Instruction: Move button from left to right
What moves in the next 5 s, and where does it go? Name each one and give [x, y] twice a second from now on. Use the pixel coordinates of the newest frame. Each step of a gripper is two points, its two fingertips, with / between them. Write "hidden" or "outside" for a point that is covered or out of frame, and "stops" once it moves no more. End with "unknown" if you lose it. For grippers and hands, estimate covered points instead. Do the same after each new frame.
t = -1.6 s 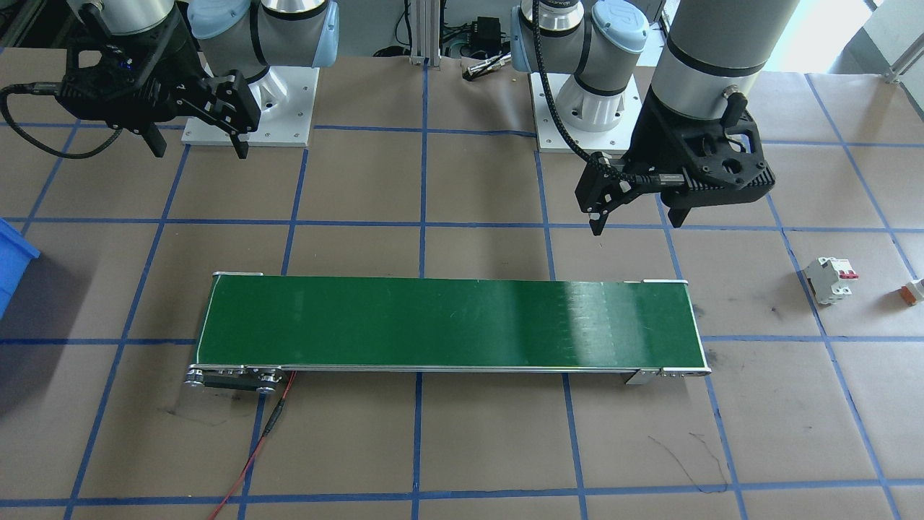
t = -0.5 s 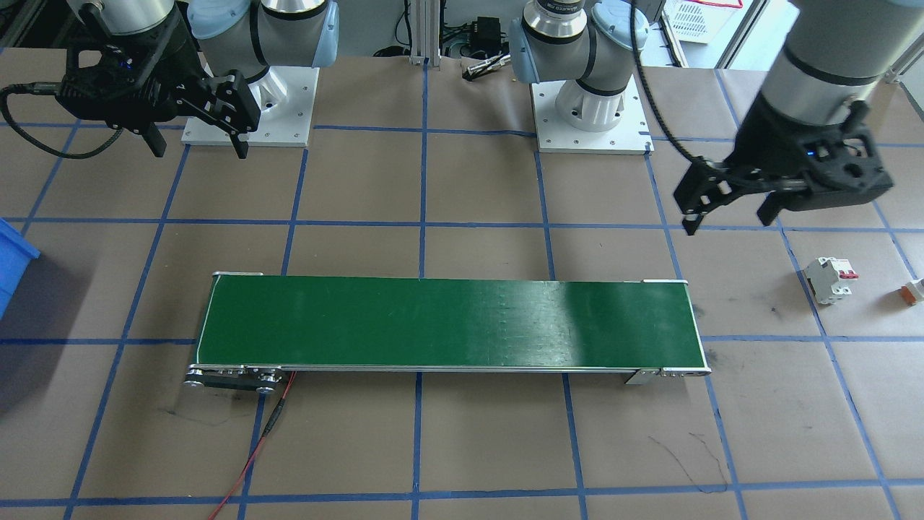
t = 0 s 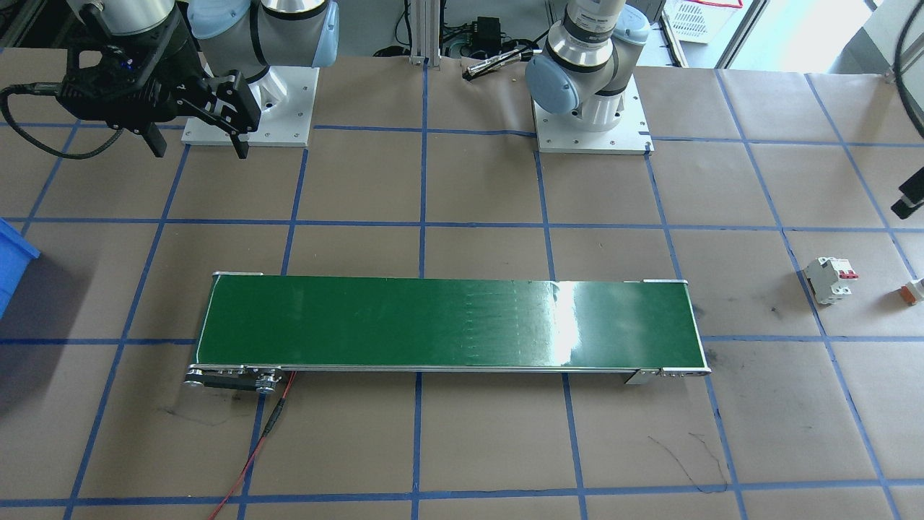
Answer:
right gripper: [901, 218]/[923, 208] outside outside outside outside outside outside [903, 289]/[912, 295] [902, 290]/[911, 296] [900, 291]/[910, 297] outside

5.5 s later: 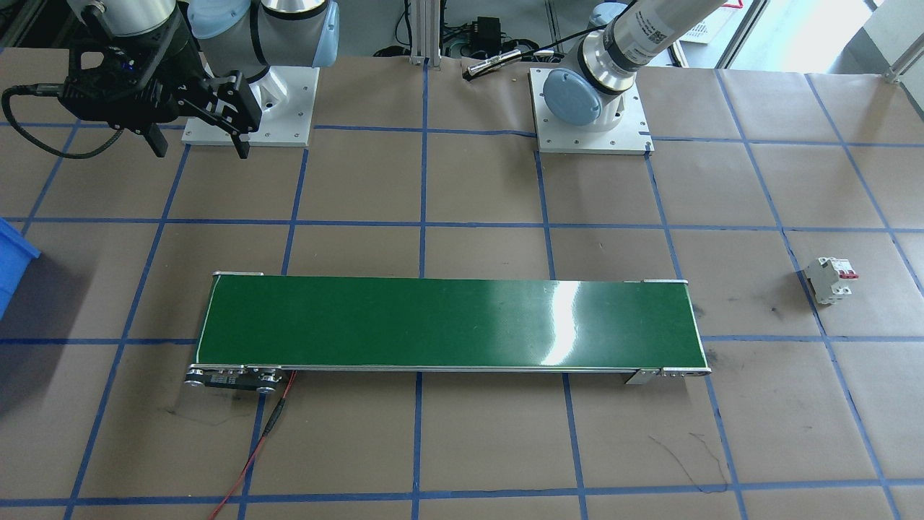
green push button with white and orange base: hidden [905, 295] [845, 298] [771, 298] [722, 300] [695, 305] [667, 310] [656, 312] [649, 314] [638, 315] [611, 315]
right gripper: outside [894, 289]/[904, 298] [835, 293]/[844, 301] [760, 295]/[769, 303] [712, 297]/[722, 307] [686, 300]/[696, 313] [659, 304]/[671, 320] [650, 305]/[661, 322] [643, 306]/[653, 324] [639, 307]/[649, 325] [656, 314]/[668, 327]

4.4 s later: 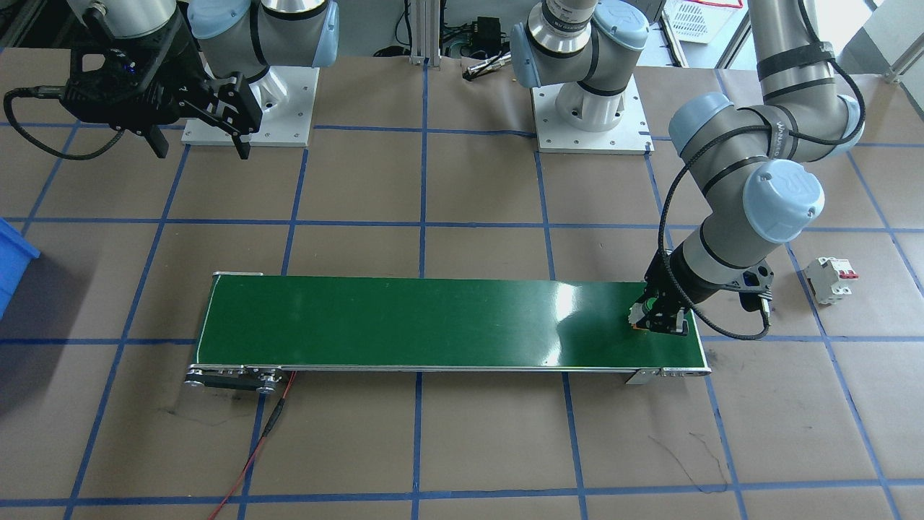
green push button with white and orange base: [642, 315] [615, 315] [587, 315] [558, 315] [525, 315] [487, 313] [453, 313] [419, 313] [384, 312] [350, 312] [318, 312]
left gripper: [162, 157]/[245, 159] [163, 160]/[246, 161] [165, 162]/[248, 162] [170, 175]/[251, 174] [190, 228]/[262, 223] [224, 302]/[279, 289] [229, 305]/[283, 296] [234, 308]/[286, 302] [234, 307]/[286, 301] [250, 308]/[293, 303] [277, 312]/[303, 306]
right gripper: [637, 306]/[647, 325] [653, 313]/[665, 327] [670, 319]/[683, 328] [690, 306]/[703, 312] [689, 252]/[716, 250] [626, 208]/[701, 185] [619, 190]/[697, 170] [613, 173]/[693, 156] stops

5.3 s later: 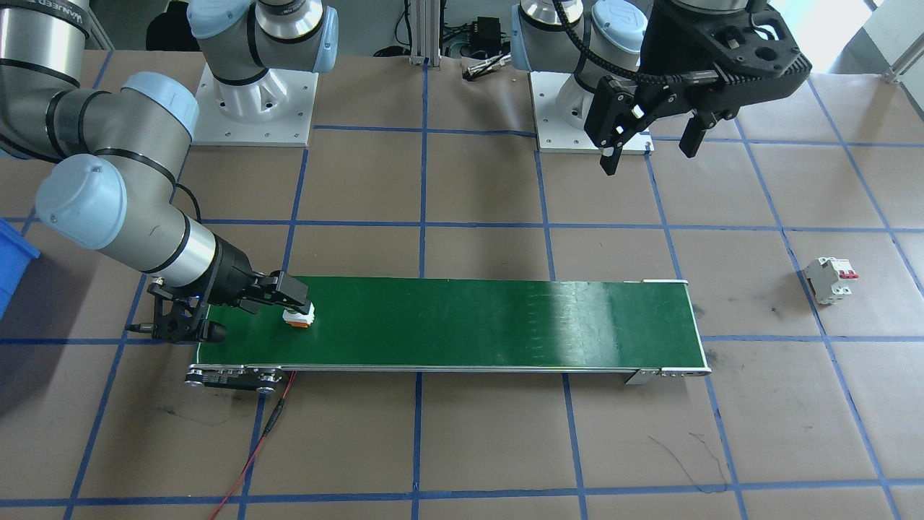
green push button with white and orange base: [299, 312] [277, 310] [254, 307] [198, 301] [113, 291] [27, 282] hidden hidden hidden hidden hidden
left gripper: [292, 313]/[309, 308] [270, 312]/[290, 305] [248, 310]/[270, 302] [191, 302]/[215, 294] [104, 289]/[129, 283] [17, 277]/[43, 272] outside outside outside outside outside

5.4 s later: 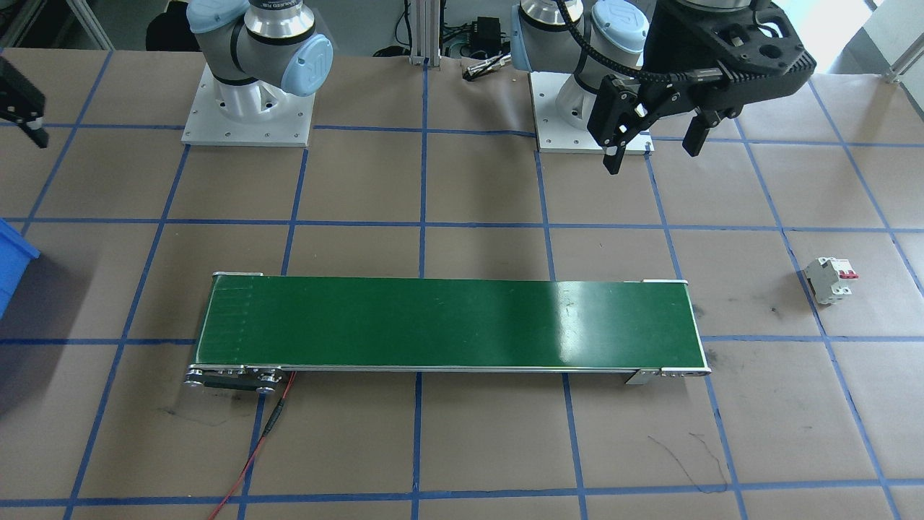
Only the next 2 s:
left gripper: [0, 146]/[43, 146] [118, 149]/[204, 146] [124, 169]/[213, 168] [129, 190]/[222, 189] [133, 204]/[228, 204]

